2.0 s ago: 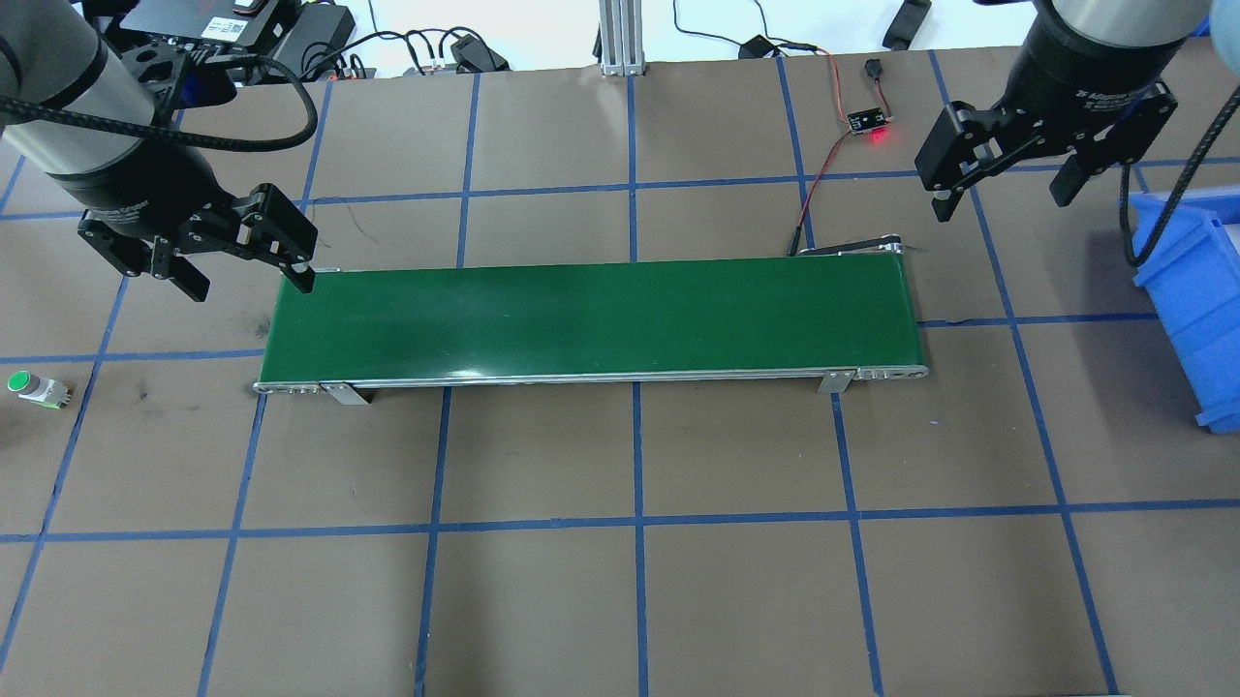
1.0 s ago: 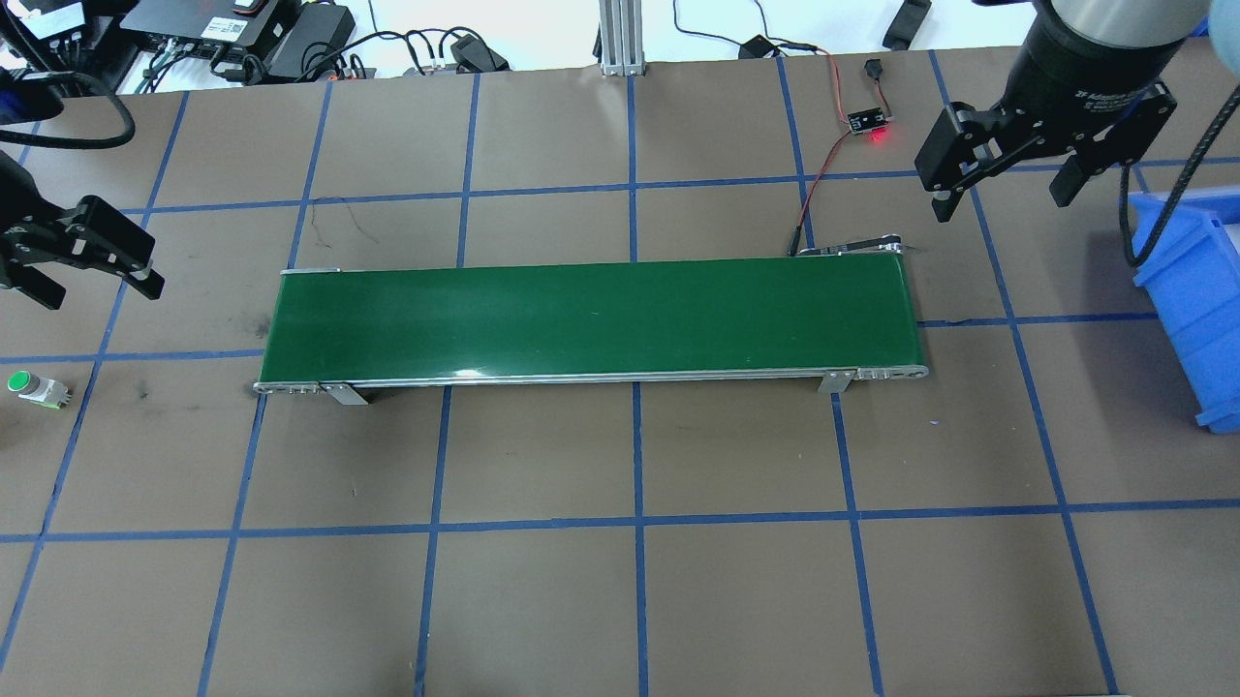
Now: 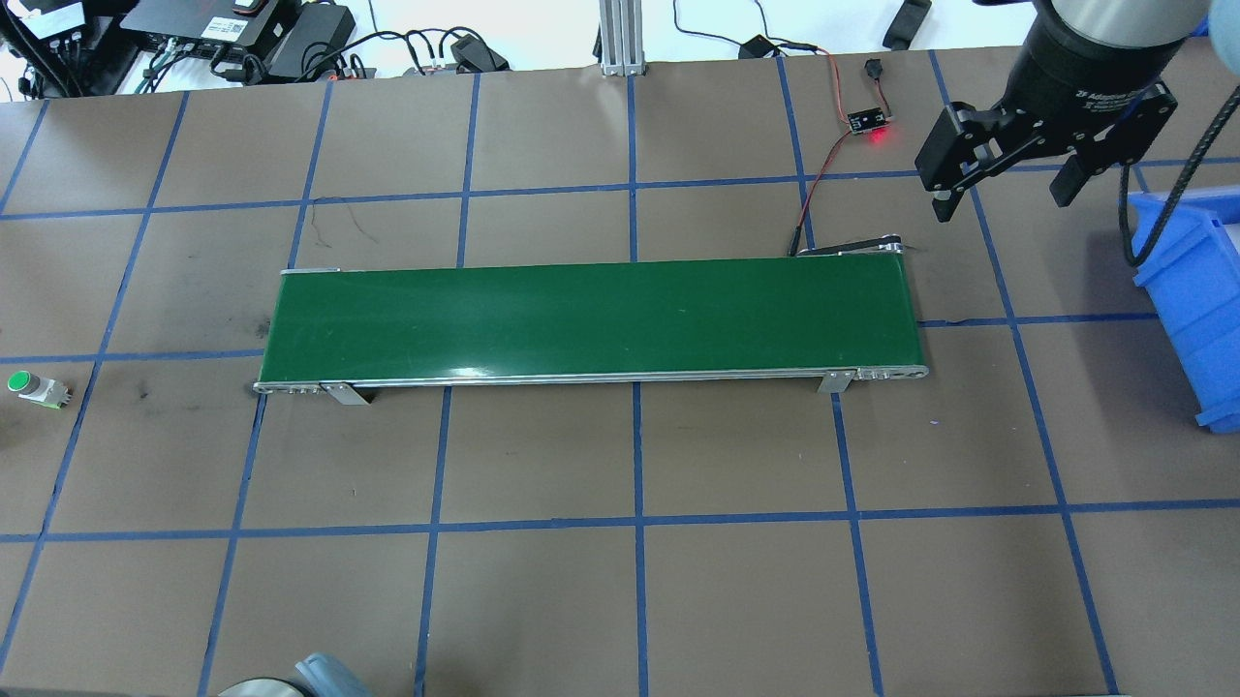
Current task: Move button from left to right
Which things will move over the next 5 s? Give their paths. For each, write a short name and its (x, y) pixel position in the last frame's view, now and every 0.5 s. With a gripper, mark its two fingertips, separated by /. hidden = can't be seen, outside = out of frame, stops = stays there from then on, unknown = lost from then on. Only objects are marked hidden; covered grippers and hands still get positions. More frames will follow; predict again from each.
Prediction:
left gripper: outside outside outside outside outside outside (0, 393)/(23, 387) (0, 395)/(35, 391) (8, 399)/(51, 398) (28, 402)/(60, 406) (32, 395)/(61, 400)

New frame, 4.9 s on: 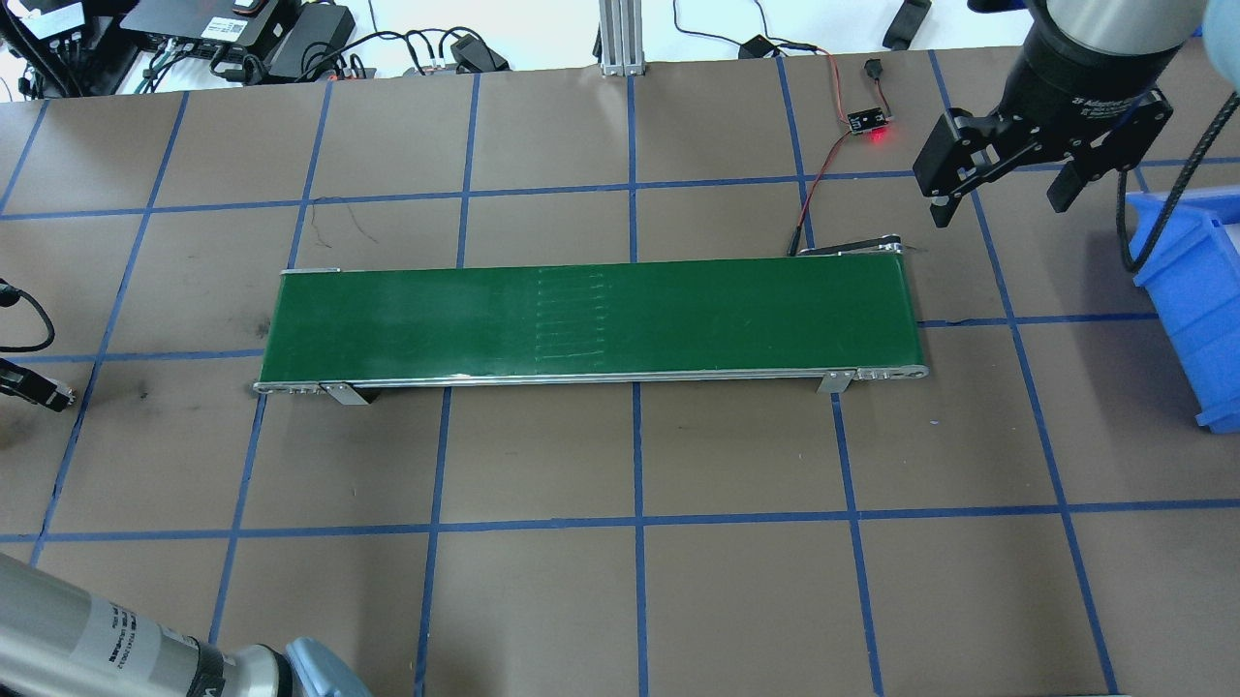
green push button: (43, 389) (31, 359) (67, 313) (165, 286) (240, 278) (270, 303) (286, 312) (329, 312) (372, 310) (416, 310) (460, 308)
left gripper: (33, 399)/(62, 403) (22, 371)/(51, 377) (51, 326)/(82, 330) (152, 295)/(185, 298) (228, 288)/(265, 288) (258, 312)/(293, 314) (270, 320)/(309, 320) (272, 307)/(341, 307) (286, 317)/(382, 314) (261, 343)/(372, 334) (259, 349)/(369, 339)
right gripper: (942, 225)/(1058, 209) (942, 225)/(1058, 209) (942, 227)/(1058, 211) (942, 227)/(1058, 211) (942, 227)/(1058, 211) (942, 227)/(1058, 211) (942, 227)/(1058, 211) (942, 227)/(1058, 211) (939, 227)/(1055, 211) (910, 228)/(1020, 216) (851, 244)/(945, 239)

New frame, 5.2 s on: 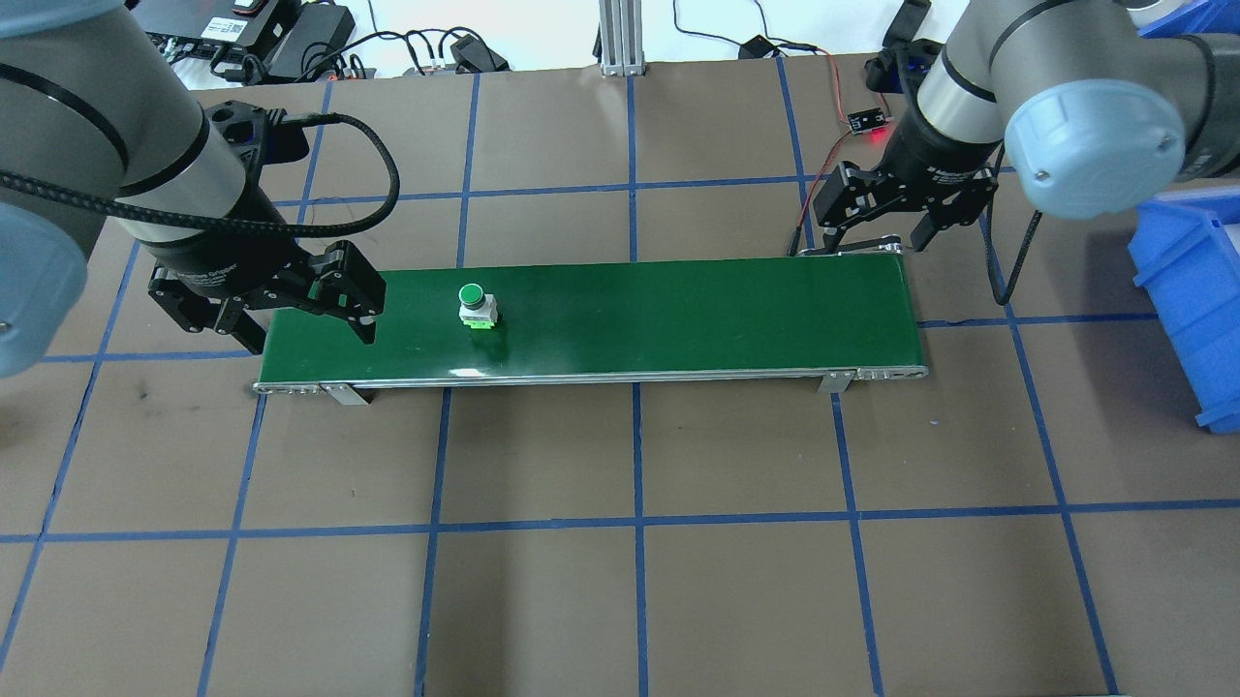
green push button: (477, 308) (522, 306) (567, 304) (612, 302) (655, 302) (700, 300) (747, 298) (794, 296) (838, 284) (959, 209) (1184, 192)
left gripper: (258, 350)/(368, 341) (261, 350)/(372, 341) (256, 348)/(368, 339) (250, 347)/(362, 335) (254, 346)/(366, 335) (250, 345)/(362, 335) (251, 347)/(363, 337) (253, 348)/(366, 338) (249, 342)/(361, 332) (252, 316)/(363, 306) (235, 302)/(347, 290)
right gripper: (829, 250)/(916, 248) (759, 246)/(844, 259) (718, 219)/(797, 246) (682, 232)/(763, 253) (686, 232)/(767, 247) (682, 263)/(763, 267) (714, 290)/(793, 288) (760, 299)/(824, 296) (818, 284)/(865, 280) (935, 211)/(984, 203) (1157, 196)/(1209, 186)

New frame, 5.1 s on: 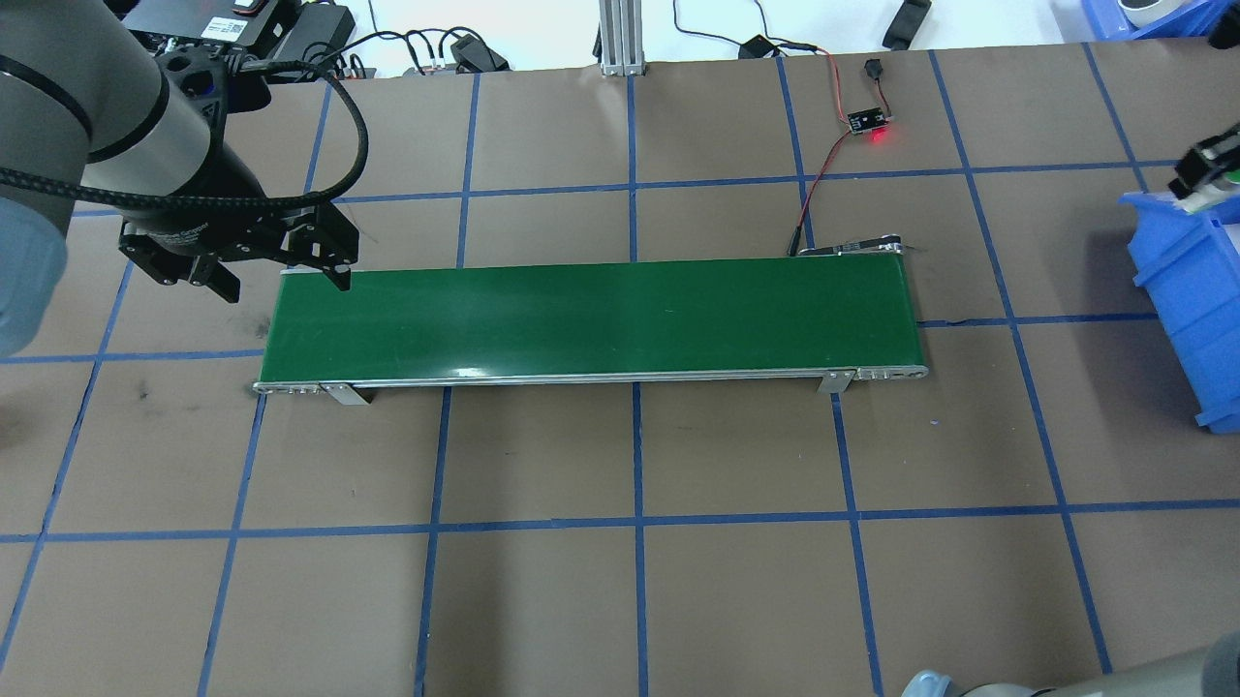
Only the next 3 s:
left gripper: (232, 300)/(345, 288) (224, 300)/(336, 287) (212, 299)/(325, 287) (203, 297)/(319, 284) (205, 299)/(320, 284) stops
right gripper: (1184, 194)/(1236, 184) outside outside outside (1213, 238)/(1238, 225) (1064, 229)/(1143, 215) (895, 235)/(1020, 225)

